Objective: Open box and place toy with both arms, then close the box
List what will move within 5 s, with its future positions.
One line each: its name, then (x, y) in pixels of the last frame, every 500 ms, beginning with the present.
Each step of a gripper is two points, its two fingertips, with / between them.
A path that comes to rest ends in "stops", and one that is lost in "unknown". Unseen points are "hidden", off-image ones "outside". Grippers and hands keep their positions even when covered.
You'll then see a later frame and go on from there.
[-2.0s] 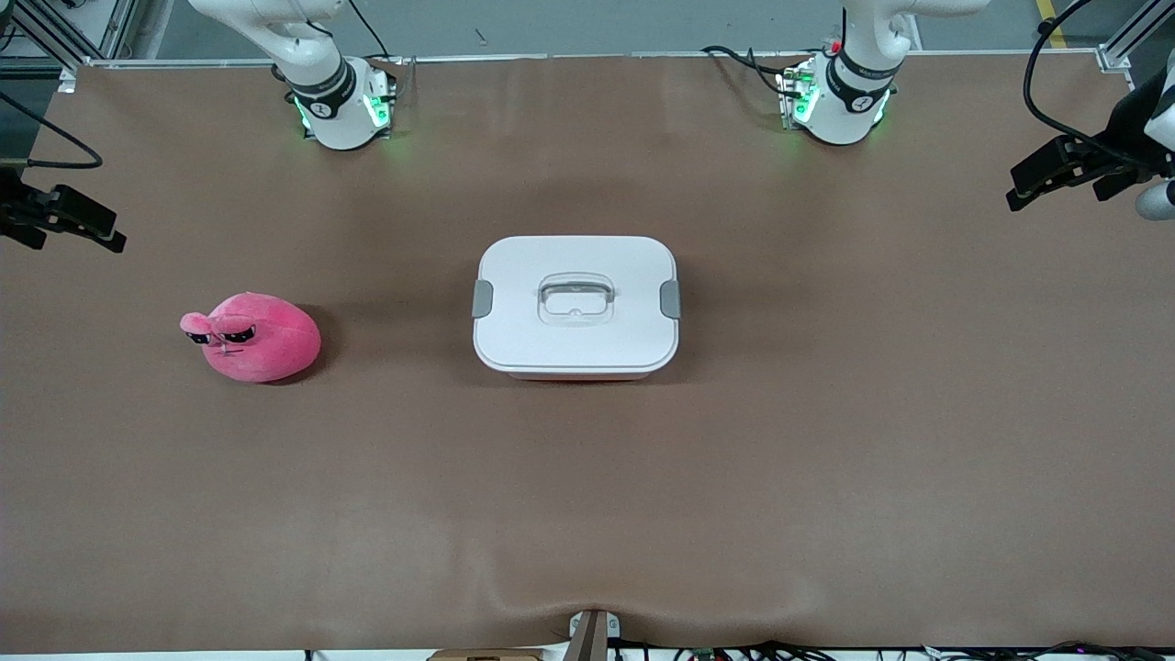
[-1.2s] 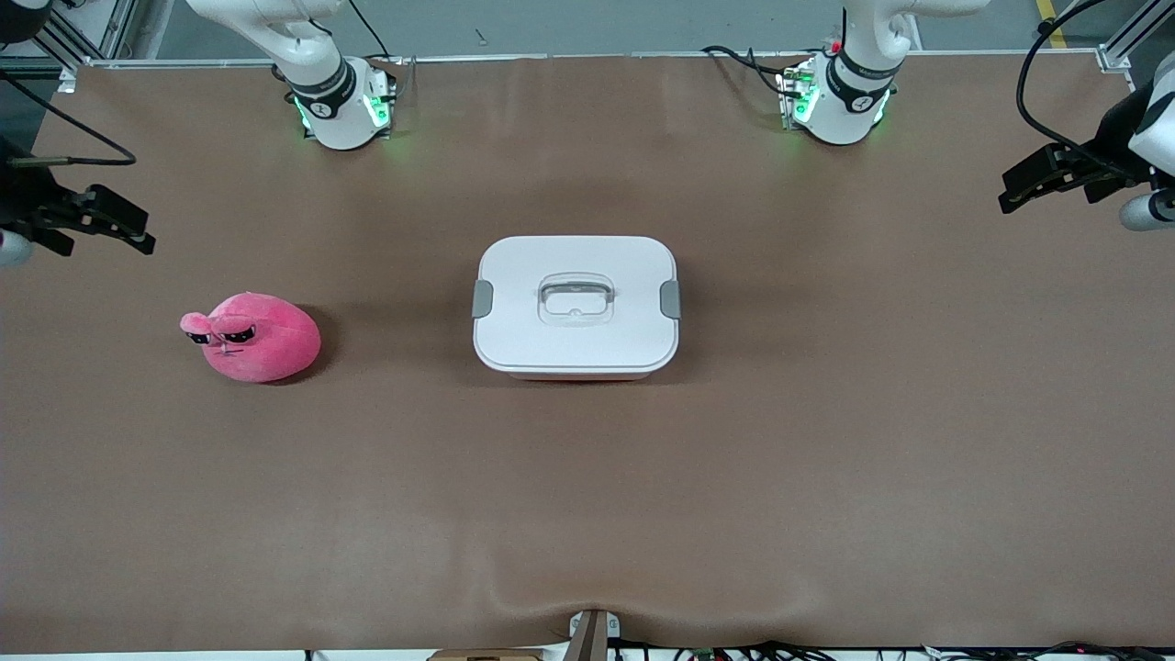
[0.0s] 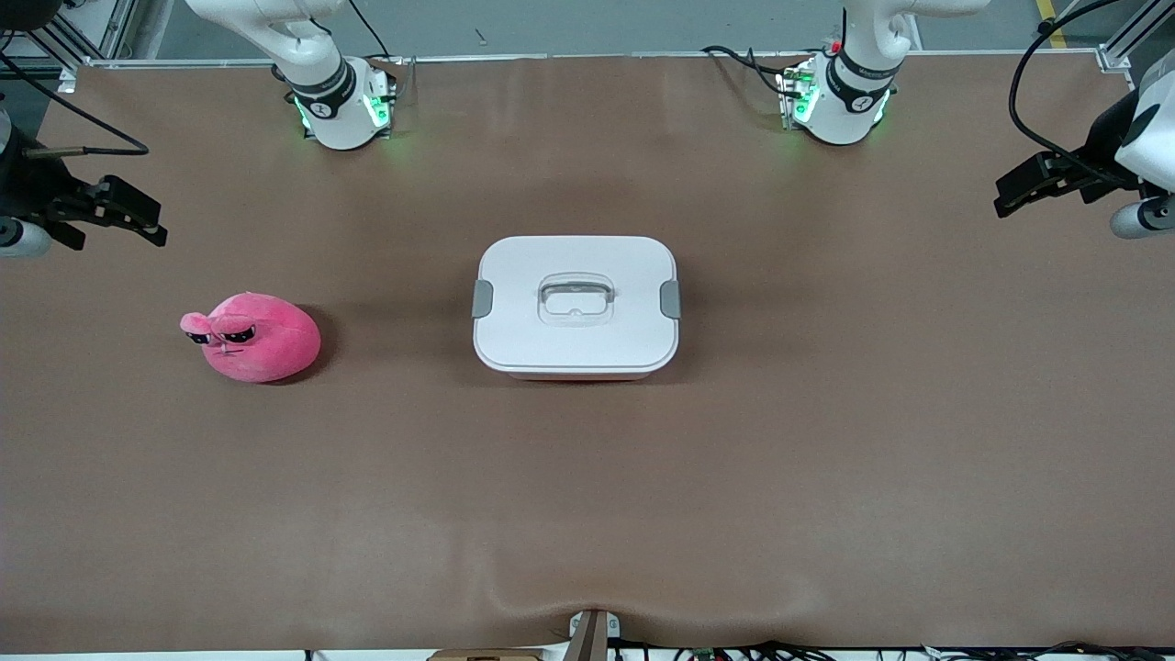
pink plush toy: (255, 338) (255, 338) (255, 338) (255, 338) (255, 338) (255, 338) (255, 338) (255, 338) (257, 339) (259, 346) (264, 360)
robot's left gripper: (1000, 211)/(1079, 198) (984, 209)/(1062, 194) (926, 209)/(999, 185) (902, 212)/(971, 181) (809, 211)/(867, 171) (723, 230)/(761, 181) (674, 236)/(690, 180) (633, 244)/(644, 190) (609, 260)/(617, 206) (593, 274)/(595, 222) (570, 284)/(569, 235)
robot's right gripper: (85, 243)/(161, 239) (72, 241)/(149, 237) (74, 241)/(151, 237) (114, 283)/(185, 277) (144, 316)/(210, 310) (179, 333)/(239, 328) (191, 317)/(246, 315) (208, 317)/(241, 315) (212, 318)/(244, 315) (226, 323)/(228, 323) (210, 331)/(212, 330)

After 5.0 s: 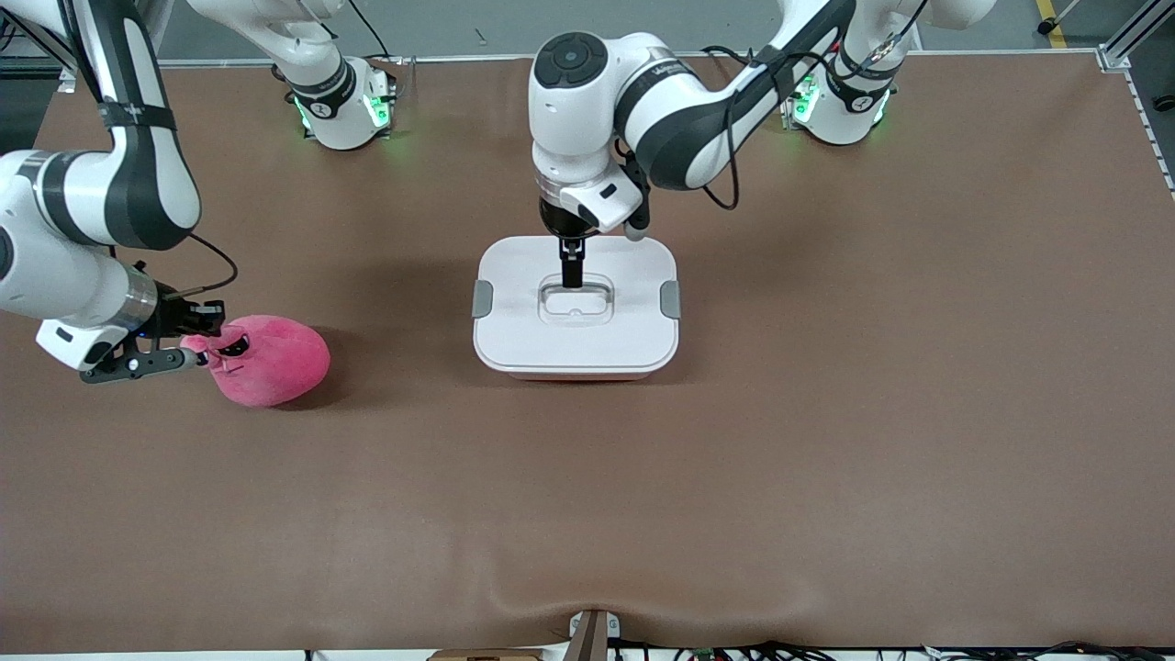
pink plush toy: (264, 360) (239, 361) (277, 342) (269, 354) (318, 343) (351, 321) (323, 341) (358, 316) (396, 295) (444, 298) (484, 282)
white box lid with handle: (576, 303) (576, 303) (576, 303) (576, 303) (576, 303) (577, 301) (587, 298) (675, 308) (759, 317) (817, 323) (838, 302)
robot's left gripper: (571, 284)/(570, 235) (573, 291)/(573, 250) (574, 292)/(574, 260) (576, 295)/(576, 264) (577, 294)/(578, 270) (577, 287)/(577, 284) (582, 284)/(582, 281) (644, 274)/(644, 270) (773, 318)/(775, 314) (835, 327)/(838, 323) (851, 303)/(854, 299)
robot's right gripper: (211, 330)/(213, 330) (201, 327)/(203, 327) (214, 319)/(215, 318) (226, 314)/(228, 312) (277, 306)/(278, 304) (297, 301)/(298, 299) (282, 295)/(283, 293) (295, 290)/(295, 288) (349, 259)/(349, 257) (413, 248)/(413, 246) (460, 246)/(459, 245)

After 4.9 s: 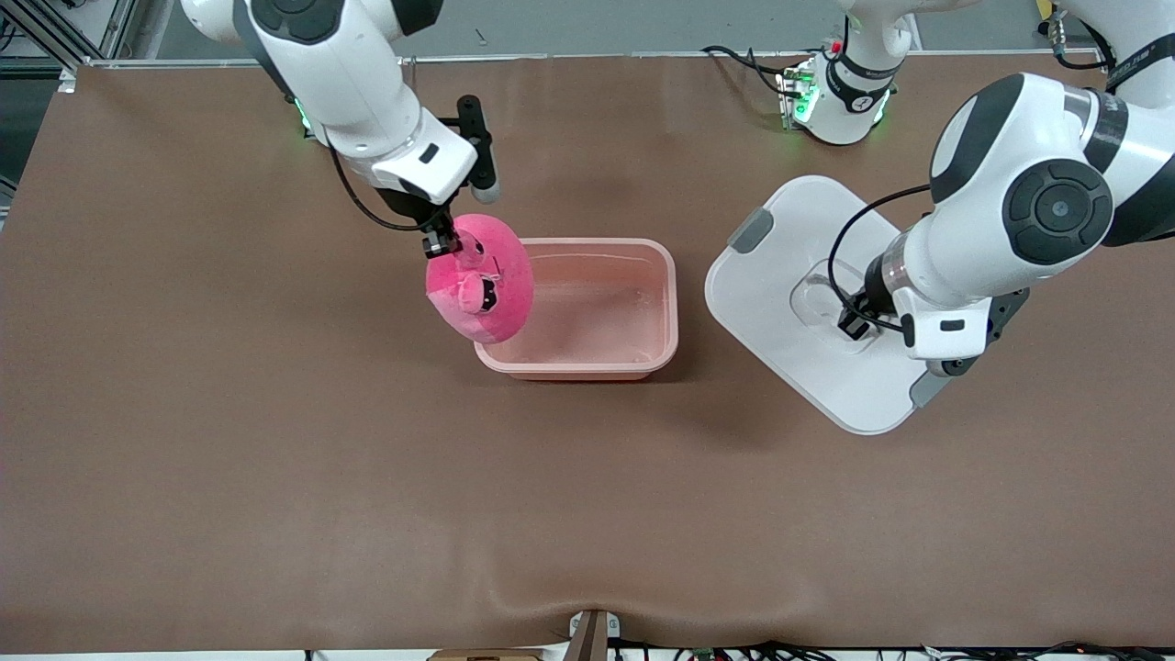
pink plush toy: (481, 279) (496, 296) (499, 296) (502, 296) (535, 301) (582, 309) (588, 312) (593, 315) stops
white box lid with handle: (837, 305) (839, 290) (850, 292) (861, 295) (869, 297) (875, 299) (871, 292) (866, 284) (863, 279) (861, 279) (809, 290)
robot's left gripper: (851, 309)/(854, 305) (852, 293)/(855, 289) (860, 295)/(863, 292) (877, 299)/(880, 296) (878, 299)/(881, 296) (889, 302)/(893, 299) (889, 301)/(892, 298) (882, 286)/(885, 283) (878, 285)/(881, 281) (874, 285)/(877, 282) (824, 291)/(826, 287)
robot's right gripper: (453, 247)/(453, 245) (471, 253)/(470, 251) (472, 254)/(471, 252) (476, 256)/(476, 254) (481, 263)/(480, 261) (483, 280)/(475, 246) (460, 284)/(450, 227) (370, 305)/(372, 242) (288, 320)/(313, 256) (203, 314)/(251, 260) (161, 304)/(221, 264)

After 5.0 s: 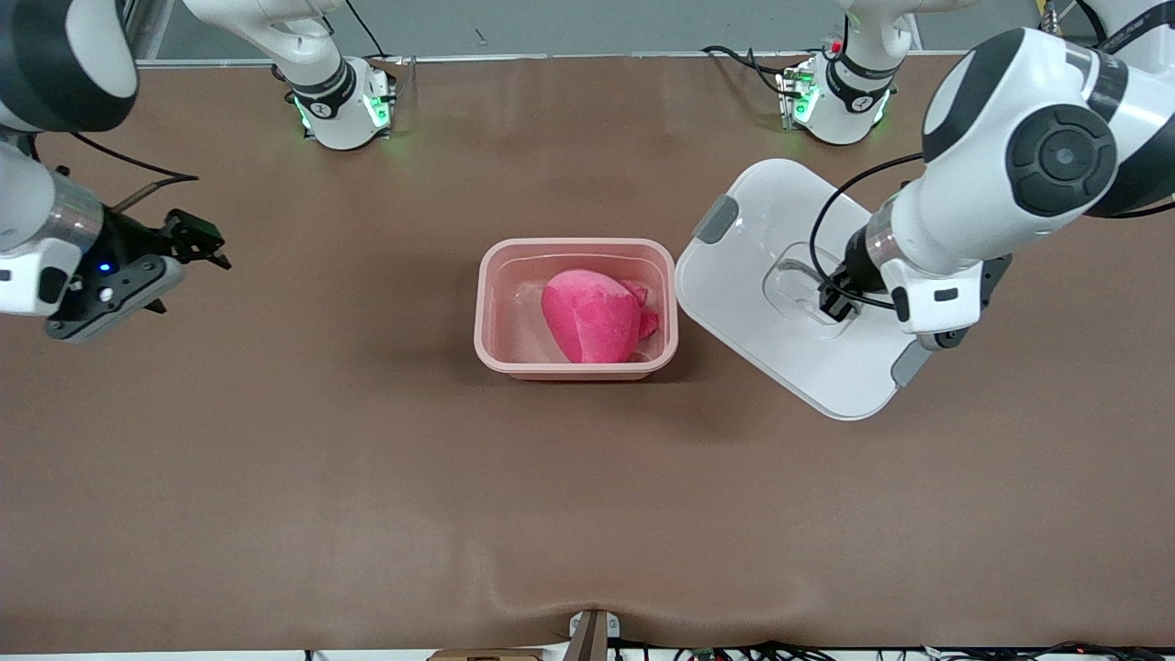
white box lid with handle: (810, 290) (766, 292) (727, 293) (704, 297) (689, 298) (671, 298) (639, 296) (601, 296) (579, 296) stops
robot's left gripper: (825, 291)/(828, 287) (772, 287)/(774, 282) (740, 290)/(741, 286) (716, 294)/(717, 290) (704, 294)/(704, 289) (687, 292)/(687, 288) (642, 287)/(643, 283) (594, 280)/(595, 277) (580, 283)/(580, 280) (573, 278)/(573, 275) (571, 286)/(571, 283)
robot's right gripper: (163, 304)/(223, 264) (112, 297)/(178, 269) (80, 274)/(150, 272) (32, 281)/(102, 285) (24, 281)/(98, 282) (10, 279)/(88, 279) (8, 279)/(86, 279) (9, 279)/(87, 280) stops

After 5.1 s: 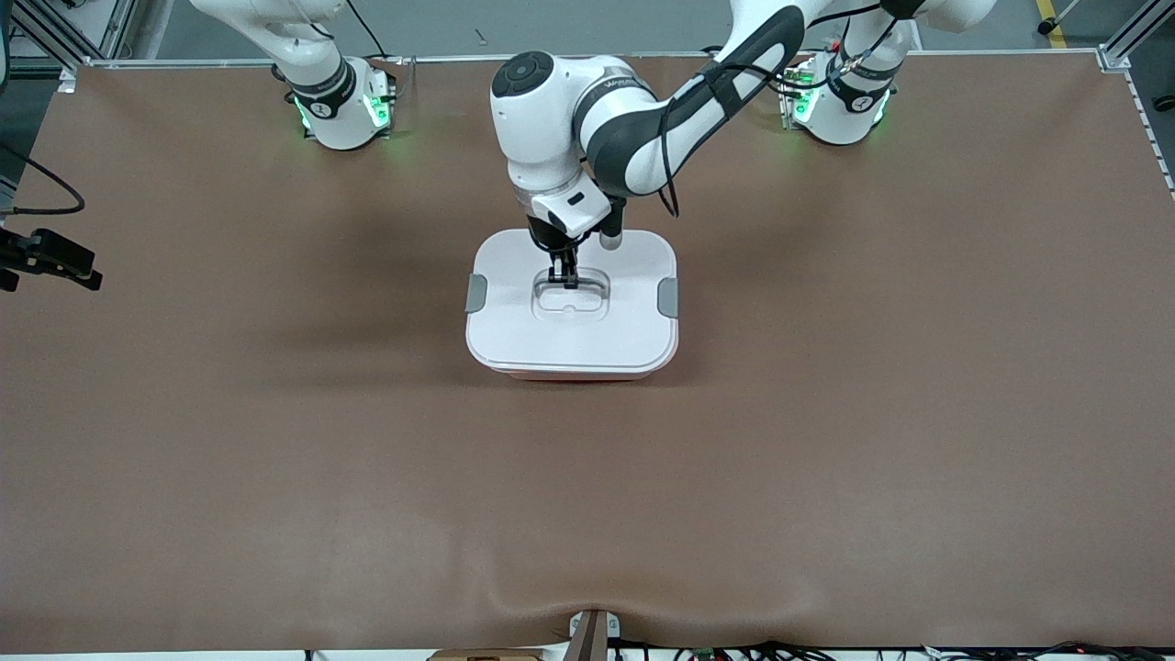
robot's left gripper: (571, 286)/(571, 283) (573, 288)/(574, 285) (579, 296)/(580, 292) (578, 293)/(578, 290) (575, 291)/(575, 288) (575, 292)/(576, 289) (580, 299)/(582, 285) (627, 308)/(640, 256) (747, 347)/(773, 291) (853, 348)/(900, 303) (865, 342)/(926, 310)
robot's right gripper: (17, 284)/(95, 283) (22, 285)/(99, 283) (24, 286)/(102, 284) (35, 288)/(112, 284) (36, 288)/(114, 284) (36, 288)/(114, 284) (36, 289)/(114, 285) (44, 290)/(122, 285) stops

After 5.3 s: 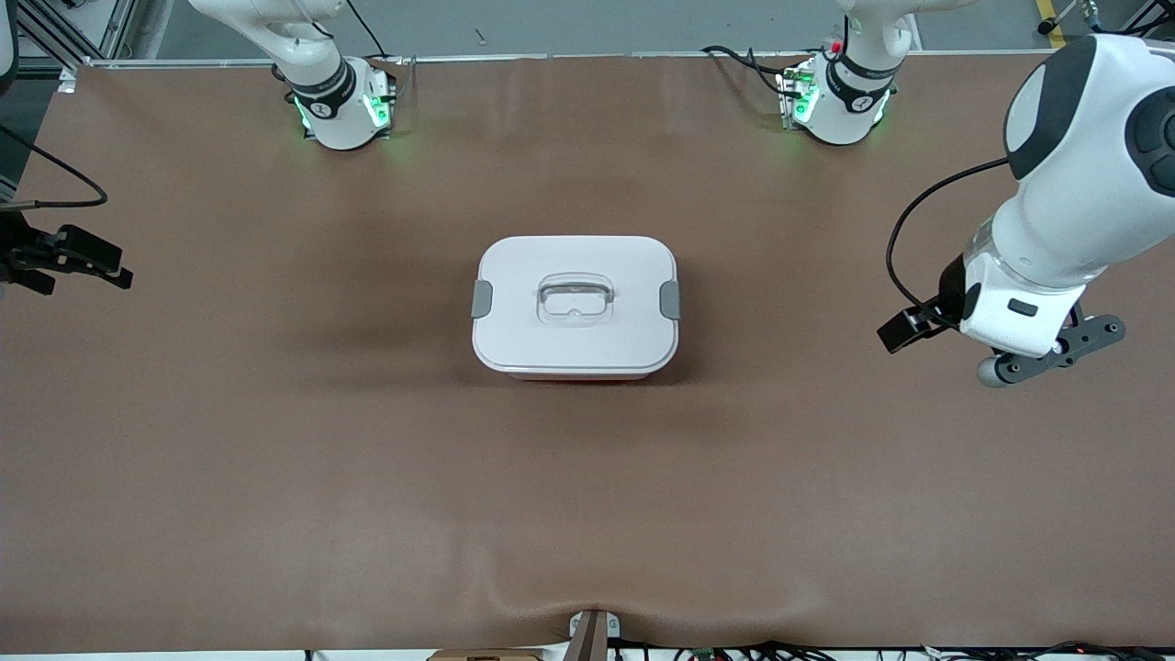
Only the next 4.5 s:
robot's left gripper: (890, 346)/(954, 319) (938, 342)/(1008, 322) (1019, 307)/(1098, 295) (1027, 298)/(1107, 285) (1029, 288)/(1109, 274) (1025, 281)/(1107, 268) (1024, 268)/(1105, 255) (1033, 239)/(1117, 226) (1019, 203)/(1102, 195) (1016, 197)/(1099, 189)

